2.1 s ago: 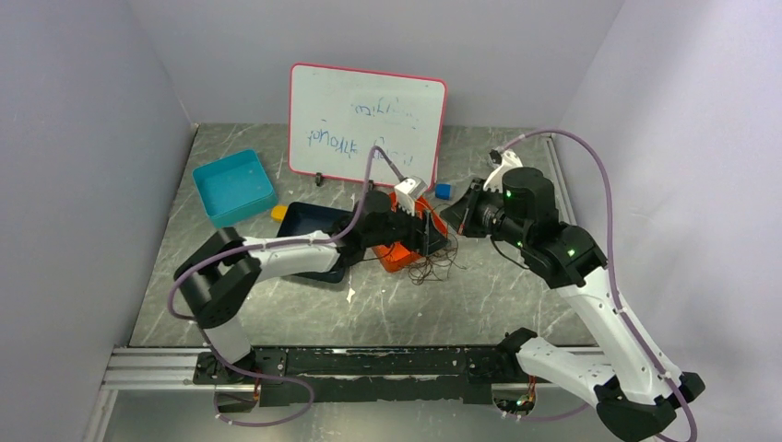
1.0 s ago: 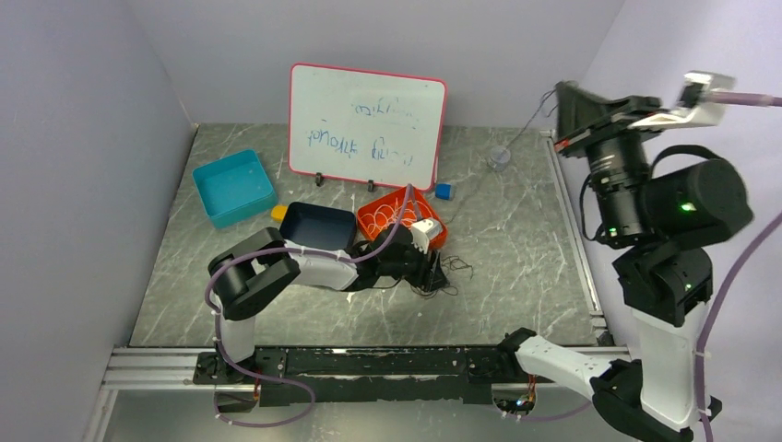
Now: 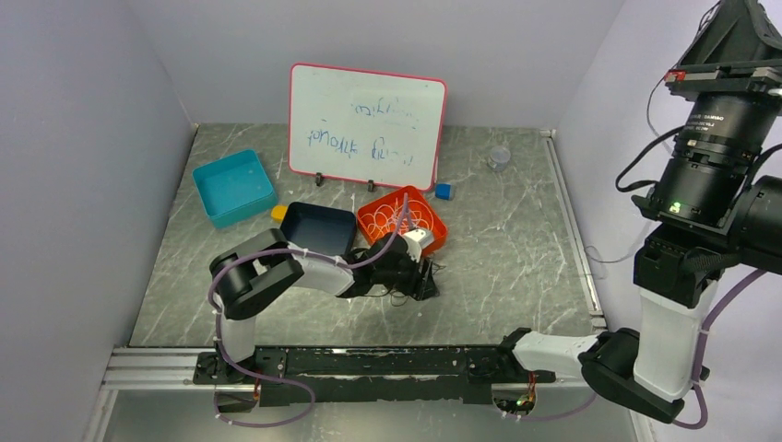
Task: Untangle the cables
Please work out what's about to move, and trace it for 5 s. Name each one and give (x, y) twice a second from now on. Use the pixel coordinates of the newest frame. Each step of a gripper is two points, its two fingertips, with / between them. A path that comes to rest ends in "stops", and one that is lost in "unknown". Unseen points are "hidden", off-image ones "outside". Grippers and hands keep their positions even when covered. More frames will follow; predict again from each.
thin black cable: (638, 177) (575, 135) (472, 152) (397, 120) (364, 113) (348, 120) (345, 120) (341, 124) (306, 137) (260, 151) (244, 162)
robot's left gripper: (427, 285)/(439, 294) (420, 251)/(440, 267) (360, 227)/(388, 237) (306, 229)/(337, 230) (294, 235)/(327, 233) (318, 224)/(350, 234) (361, 189)/(389, 208) (368, 179)/(368, 179) (286, 147)/(286, 147) (221, 142)/(222, 142) (208, 134)/(208, 134)
robot's right gripper: outside (635, 20)/(635, 20) (455, 8)/(455, 8) (352, 34)/(352, 34) (329, 37)/(329, 37) (310, 48)/(310, 48) (319, 52)/(319, 52) (355, 69)/(355, 69) (366, 93)/(366, 93) (313, 125)/(313, 125) (278, 149)/(278, 149)

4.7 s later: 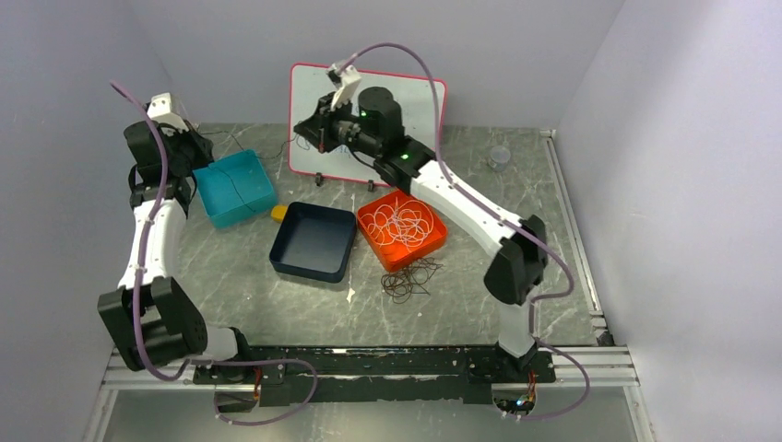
thin black cable: (244, 156) (244, 165) (243, 171) (241, 174) (237, 176) (234, 178) (232, 182) (231, 183) (230, 184) (226, 163) (224, 156)
robot's left gripper: (212, 143)/(212, 143) (204, 135)/(204, 135) (210, 149)/(215, 147) (211, 160)/(222, 154) (207, 176)/(217, 167) (193, 200)/(202, 187) (224, 213)/(234, 202) (232, 180)/(245, 176) (240, 157)/(240, 157) (218, 125)/(218, 125) (186, 115)/(187, 115)
robot's right gripper: (295, 129)/(295, 129) (277, 156)/(277, 156) (275, 159)/(275, 159) (264, 152)/(264, 152) (233, 150)/(233, 150) (211, 152)/(211, 152) (223, 152)/(223, 152) (226, 142)/(226, 142) (238, 150)/(239, 150) (291, 144)/(303, 139) (334, 186)/(348, 180)

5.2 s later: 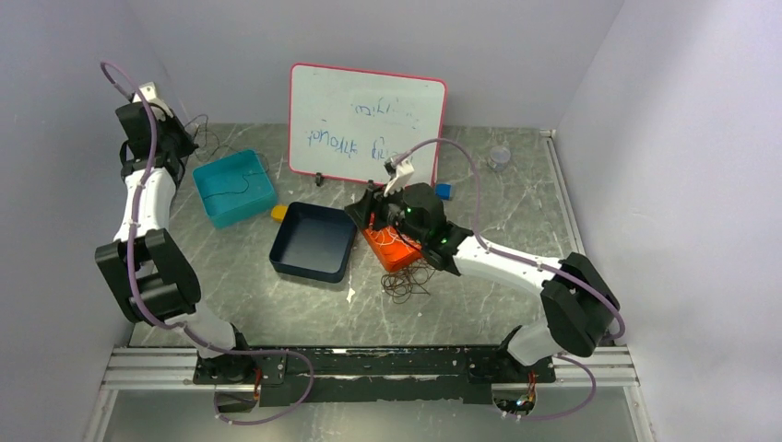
thin black cable: (224, 166) (225, 177) (227, 185) (233, 188) stops
robot's left gripper: (192, 138)/(192, 138) (174, 162)/(175, 161) (182, 168)/(182, 168) (212, 167)/(212, 167) (211, 184)/(226, 177) (204, 172)/(222, 163) (244, 174)/(260, 169) (254, 186)/(254, 185) (245, 181)/(245, 181) (234, 179)/(246, 175) (208, 149)/(226, 143)
robot's right gripper: (346, 207)/(360, 201) (355, 224)/(370, 218) (355, 225)/(371, 220) (356, 228)/(371, 223) (355, 230)/(371, 225) (354, 234)/(370, 229) stops

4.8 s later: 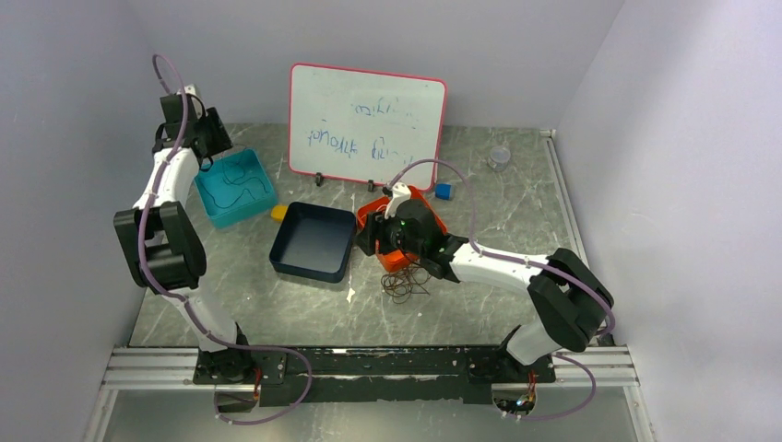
robot's left gripper: (211, 149)/(230, 143) (222, 157)/(236, 153) (237, 161)/(250, 159) (241, 160)/(252, 159) (249, 163)/(250, 163) (251, 177)/(251, 177) (236, 167)/(250, 164) (220, 148)/(236, 144) (238, 171)/(254, 167) (276, 214)/(291, 211) (283, 220)/(298, 217)
robot's right gripper: (354, 239)/(370, 234) (356, 241)/(372, 235) (356, 241)/(372, 236) (356, 241)/(372, 236) (356, 242)/(373, 237) (356, 244)/(372, 239) (355, 245)/(371, 239) (357, 242)/(373, 236) (380, 223)/(400, 219) (420, 242)/(443, 244) (427, 248)/(442, 253)

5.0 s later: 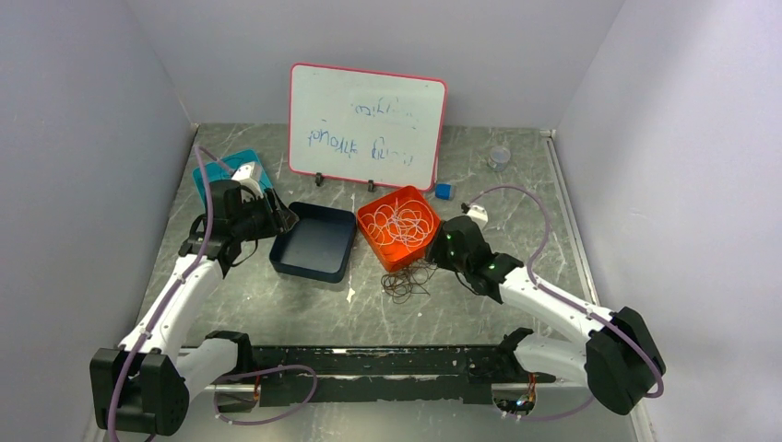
thin brown cable: (409, 280) (409, 280) (418, 274) (427, 268) (433, 266) (434, 264) (440, 257) (445, 250) (448, 247) (446, 250) (444, 254)
robot's left gripper: (283, 220)/(298, 217) (283, 220)/(297, 217) (297, 221)/(311, 220) (362, 226)/(376, 230) (405, 242)/(420, 252) (421, 240)/(437, 251) (436, 253)/(446, 259) (437, 257)/(442, 260) (433, 263)/(437, 265) (422, 275)/(425, 276) (408, 279)/(408, 279)
robot's right gripper: (426, 248)/(441, 253) (424, 255)/(431, 258) (428, 253)/(428, 253) (435, 240)/(435, 240) (442, 231)/(442, 231) (441, 230)/(441, 230) (444, 206)/(444, 206) (467, 175)/(467, 175) (500, 146)/(500, 146) (539, 123)/(539, 123) (587, 113)/(587, 113)

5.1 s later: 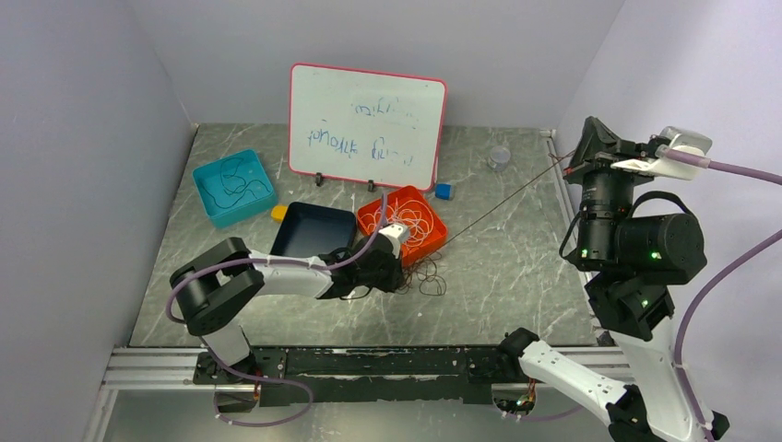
thin brown cable: (444, 255) (444, 256) (442, 259) (430, 274) (429, 276) (429, 277) (431, 276) (432, 276) (431, 276) (430, 276) (436, 271)
robot's left gripper: (404, 281)/(404, 281) (405, 280)/(405, 280) (392, 278)/(392, 278) (393, 259)/(393, 259) (393, 256)/(393, 256) (395, 258)/(395, 258) (392, 254)/(396, 256) (377, 242)/(394, 249) (393, 235)/(414, 248) (414, 237)/(434, 249) (426, 255)/(438, 262)
robot's right gripper: (594, 116)/(594, 116) (620, 113)/(620, 113) (553, 150)/(553, 150) (471, 232)/(486, 236) (433, 229)/(455, 226) (412, 240)/(430, 232) (424, 231)/(424, 231) (438, 231)/(438, 231) (434, 232)/(434, 232) (435, 216)/(435, 216) (462, 195)/(462, 195)

